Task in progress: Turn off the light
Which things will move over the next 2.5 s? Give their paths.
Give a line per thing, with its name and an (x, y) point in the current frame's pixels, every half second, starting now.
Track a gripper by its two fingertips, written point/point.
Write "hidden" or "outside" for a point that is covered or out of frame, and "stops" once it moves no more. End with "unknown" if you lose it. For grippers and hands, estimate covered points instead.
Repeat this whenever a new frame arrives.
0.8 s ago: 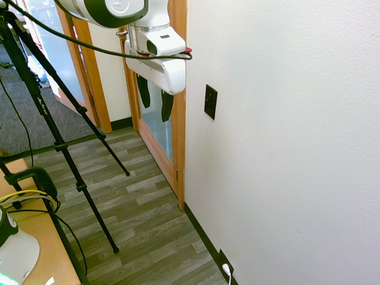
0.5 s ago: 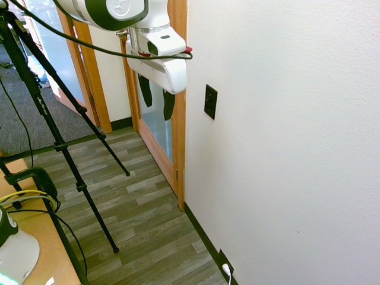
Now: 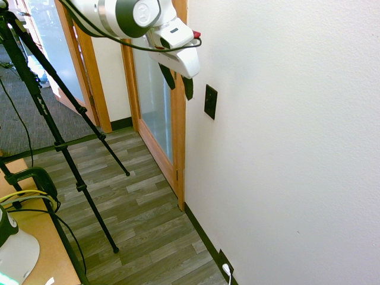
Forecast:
gripper: (191, 97)/(176, 88) (206, 91)/(193, 83) (207, 94)/(197, 87) (206, 95)/(202, 92) (208, 98)/(208, 98) (207, 101)/(207, 101)

